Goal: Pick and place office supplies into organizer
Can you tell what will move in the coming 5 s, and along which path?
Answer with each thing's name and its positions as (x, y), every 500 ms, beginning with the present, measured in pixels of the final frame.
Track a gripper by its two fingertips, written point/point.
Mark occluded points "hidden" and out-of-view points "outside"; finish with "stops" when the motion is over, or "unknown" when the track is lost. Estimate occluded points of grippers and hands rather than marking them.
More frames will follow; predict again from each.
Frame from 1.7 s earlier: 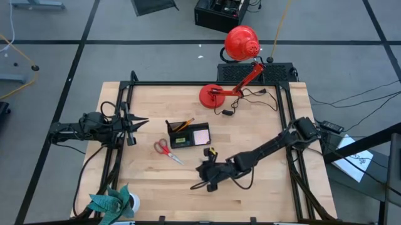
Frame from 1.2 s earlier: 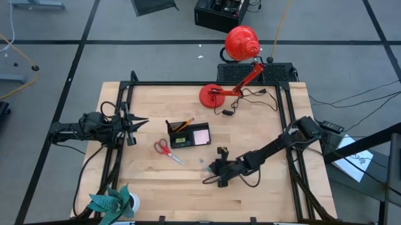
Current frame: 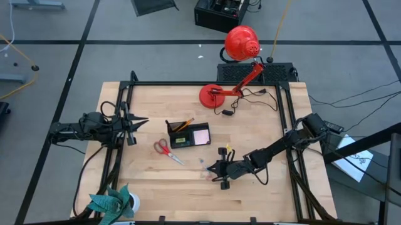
robot's right gripper: (207, 169)/(207, 169) (206, 168)/(206, 168) (206, 169)/(206, 169) (200, 160)/(200, 159) (197, 166)/(197, 162) (202, 162)/(203, 161) (217, 160)/(217, 160) (202, 159)/(202, 159) (205, 158)/(205, 158) (218, 165)/(218, 165) (224, 171)/(224, 171)

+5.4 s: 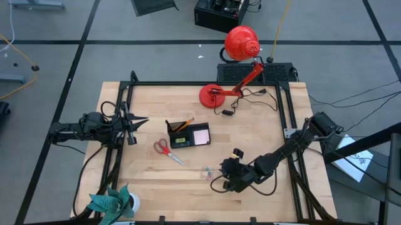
robot's right gripper: (219, 169)/(220, 165) (222, 177)/(225, 172) (221, 174)/(224, 168) (219, 175)/(224, 165) (220, 177)/(225, 169) (224, 180)/(227, 173) (225, 178)/(228, 174) (225, 175)/(225, 175) (221, 180)/(221, 176) (220, 176)/(218, 167) (221, 175)/(218, 167)

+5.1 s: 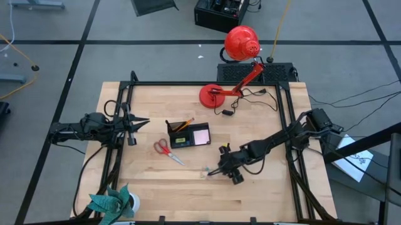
robot's right gripper: (222, 175)/(219, 167) (220, 175)/(216, 168) (224, 174)/(222, 168) (226, 174)/(223, 168) (225, 172)/(223, 168) (221, 171)/(220, 169) (205, 162)/(204, 160) (187, 154)/(187, 151) (182, 142)/(182, 140) (182, 139)/(182, 137) (182, 140)/(183, 135)

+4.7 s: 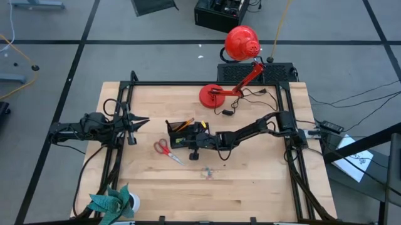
robot's right gripper: (182, 139)/(182, 137) (181, 141)/(182, 135) (191, 157)/(191, 154) (204, 166)/(204, 166) (204, 168)/(204, 168) (201, 169)/(201, 169) (206, 161)/(206, 161) (217, 165)/(217, 165) (229, 167)/(229, 167) (227, 178)/(227, 178) (224, 185)/(224, 185)

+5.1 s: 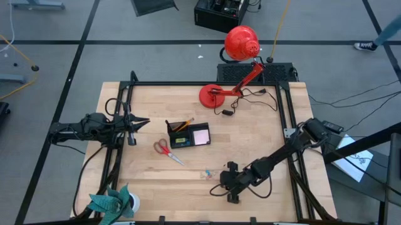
robot's right gripper: (223, 186)/(223, 185) (222, 184)/(222, 180) (228, 196)/(225, 188) (235, 181)/(229, 175) (230, 183)/(222, 178) (228, 184)/(220, 180) (229, 187)/(221, 183) (229, 187)/(222, 183) (226, 188)/(220, 184) (227, 186)/(222, 183) (225, 189)/(219, 184)

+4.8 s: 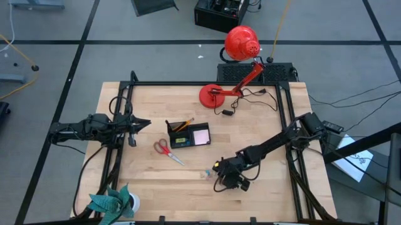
robot's right gripper: (227, 188)/(220, 184) (221, 187)/(214, 183) (220, 188)/(214, 184) (225, 186)/(219, 181) (223, 184)/(220, 183) (217, 183)/(215, 181) (201, 173)/(200, 171) (186, 153)/(185, 151) (179, 142)/(179, 139) (181, 140)/(181, 136) (179, 141)/(178, 136)

